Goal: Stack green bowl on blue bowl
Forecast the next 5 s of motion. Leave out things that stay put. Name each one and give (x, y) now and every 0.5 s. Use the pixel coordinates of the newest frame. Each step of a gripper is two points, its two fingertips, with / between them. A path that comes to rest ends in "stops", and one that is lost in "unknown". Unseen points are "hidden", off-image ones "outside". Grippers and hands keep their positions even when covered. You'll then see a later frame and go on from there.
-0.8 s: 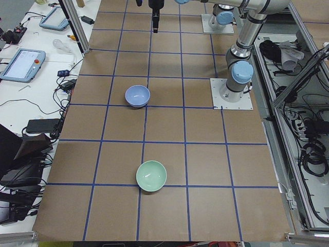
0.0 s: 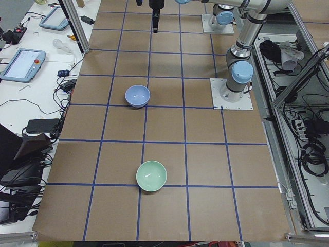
green bowl: (151, 176) (151, 176) (151, 176) (151, 176) (151, 176) (151, 176) (151, 176) (151, 177) (151, 177) (150, 178) (147, 168)
black two-finger gripper: (155, 33)/(156, 27) (157, 46)/(158, 39) (157, 77)/(162, 70) (155, 117)/(167, 112) (153, 158)/(172, 153) (154, 174)/(173, 173) (156, 178)/(171, 177) (159, 179)/(168, 178) (161, 179)/(165, 179) (161, 180)/(164, 180) (158, 171)/(161, 171)

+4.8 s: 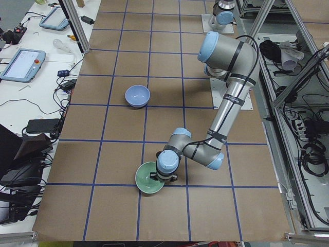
green bowl: (150, 178) (141, 153) (132, 129) (127, 107) (131, 94) (134, 90) (136, 92) stops
black two-finger gripper: (161, 180)/(164, 180) (153, 155)/(156, 155) (145, 130)/(148, 130) (140, 108)/(142, 108) (143, 96)/(146, 96) (146, 92)/(148, 91) (147, 91)/(151, 90) (148, 80)/(156, 77) (150, 69)/(162, 63) (151, 59)/(166, 51) (152, 50)/(162, 43)

